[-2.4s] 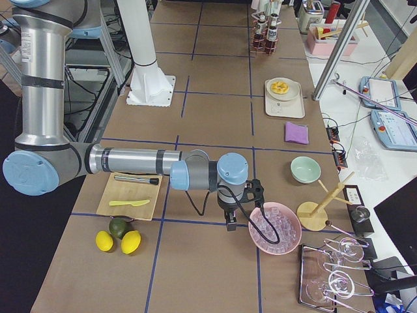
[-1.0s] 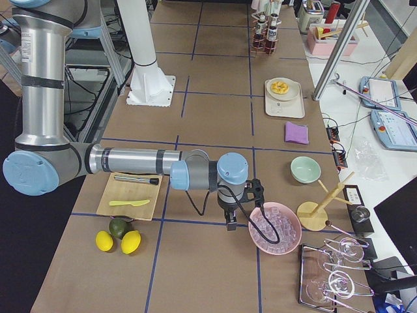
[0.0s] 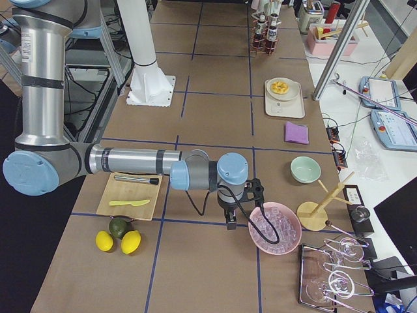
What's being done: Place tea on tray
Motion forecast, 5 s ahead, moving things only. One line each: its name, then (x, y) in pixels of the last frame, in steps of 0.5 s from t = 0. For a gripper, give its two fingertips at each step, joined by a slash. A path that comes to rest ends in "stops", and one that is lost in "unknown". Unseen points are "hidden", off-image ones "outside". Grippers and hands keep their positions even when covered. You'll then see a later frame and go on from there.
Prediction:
dark tea bottle with white cap: (259, 33) (259, 33) (259, 33) (259, 33) (259, 33) (259, 33) (259, 33) (259, 33) (259, 33) (260, 31) (262, 25)
robot's left gripper: (249, 1)/(248, 6) (251, 8)/(251, 15) (257, 12)/(257, 19) (260, 16)/(260, 22) (260, 17)/(260, 23) (261, 16)/(261, 21) (262, 14)/(262, 19) (262, 15)/(263, 20) (263, 16)/(263, 20) (265, 15)/(265, 18) (268, 8)/(268, 11)

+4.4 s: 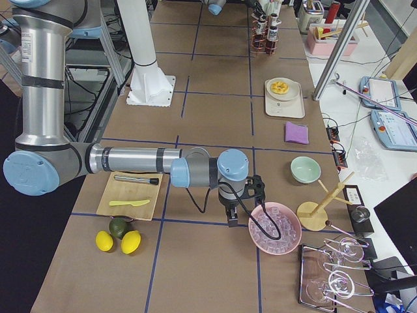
dark tea bottle with white cap: (259, 33) (262, 26) (261, 19) (259, 11) (256, 15) (251, 25) (247, 42) (243, 61) (241, 69) (240, 76) (240, 80)
robot's left gripper: (264, 16)/(264, 19) (267, 10)/(267, 13) (269, 3)/(269, 6) outside outside (257, 7)/(257, 9) (253, 23)/(253, 26) (247, 43)/(247, 45) (244, 60)/(244, 63) (243, 62)/(243, 66) (242, 62)/(243, 66)

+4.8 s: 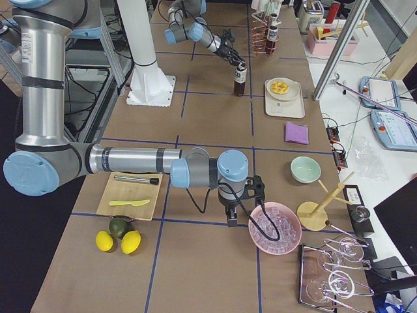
robot's left gripper: (243, 63)/(243, 66) (241, 57)/(242, 65) (236, 42)/(236, 51) (237, 24)/(235, 34) outside/(234, 5) outside outside stops
robot's right gripper: (227, 198)/(231, 221) (228, 198)/(231, 221) (228, 198)/(232, 221) (230, 196)/(233, 219) (233, 187)/(239, 209) (241, 168)/(248, 189) (251, 119)/(257, 137) (244, 81)/(246, 96) (238, 62)/(239, 75) (238, 57)/(239, 68) (239, 58)/(240, 68)

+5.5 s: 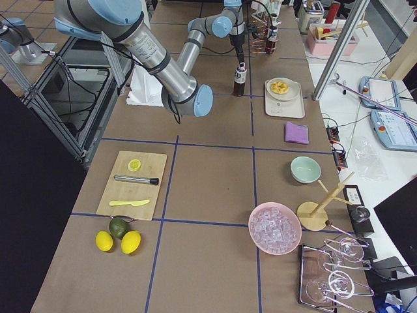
dark tea bottle with white cap: (240, 80) (240, 80) (240, 80) (240, 80) (240, 80) (248, 80) (264, 78) (277, 80) (281, 91) (281, 94) (281, 97)
robot's right gripper: (239, 59)/(242, 67) (242, 60)/(245, 68) (244, 63)/(246, 69) (243, 63)/(245, 69) (241, 63)/(243, 69) (243, 64)/(244, 67) (259, 59)/(260, 63) (285, 63)/(286, 67) (289, 75)/(290, 78) (288, 81)/(289, 85) (288, 81)/(289, 86)

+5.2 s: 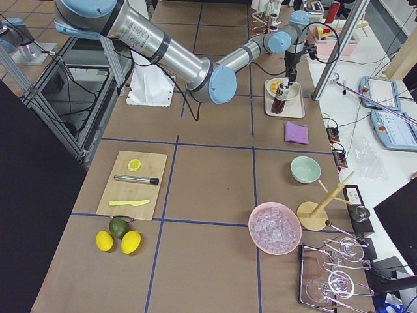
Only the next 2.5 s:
robot's right gripper: (287, 77)/(290, 85) (288, 73)/(291, 85) (282, 97)/(289, 111) (255, 154)/(266, 171) (219, 200)/(225, 222) (214, 204)/(216, 227)

